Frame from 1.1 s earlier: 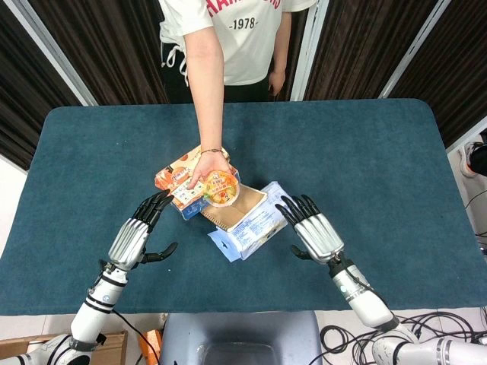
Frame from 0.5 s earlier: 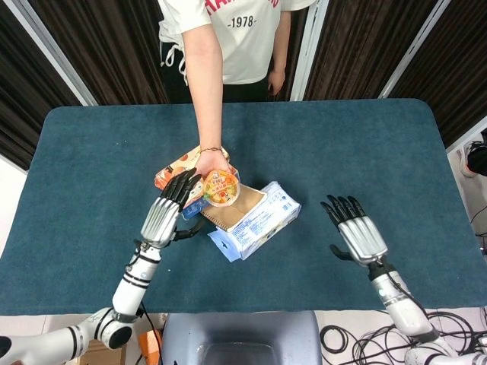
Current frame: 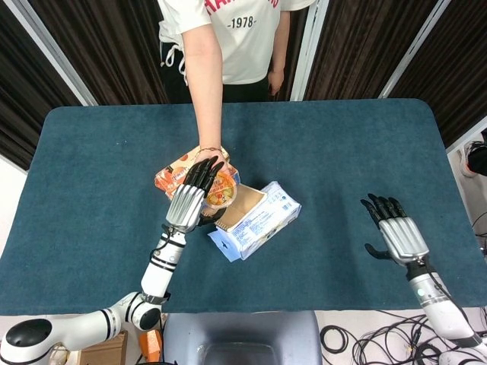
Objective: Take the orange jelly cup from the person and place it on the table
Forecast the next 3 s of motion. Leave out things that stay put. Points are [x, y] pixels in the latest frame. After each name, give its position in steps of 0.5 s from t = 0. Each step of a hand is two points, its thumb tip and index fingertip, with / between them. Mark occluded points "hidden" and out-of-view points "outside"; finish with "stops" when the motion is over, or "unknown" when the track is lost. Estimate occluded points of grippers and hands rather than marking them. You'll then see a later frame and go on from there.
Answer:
orange jelly cup: [220, 190] [220, 189] [221, 184] [183, 182] [123, 215] [123, 243] [123, 242]
left robot hand: [225, 209]/[224, 163] [225, 208]/[228, 178] [225, 203]/[227, 176] [188, 204]/[188, 175] [130, 231]/[127, 211] [128, 259]/[126, 230] [115, 268]/[105, 227]
right robot hand: [365, 245]/[361, 200] [370, 244]/[366, 200] [371, 245]/[369, 200] [370, 246]/[367, 201] [362, 249]/[358, 205] [363, 249]/[358, 205] [376, 251]/[374, 205]
human hand on the left: [189, 189]/[211, 205] [188, 188]/[211, 205] [190, 188]/[213, 207] [187, 186]/[211, 206] [186, 186]/[209, 205] [180, 184]/[205, 203] [177, 183]/[201, 202]

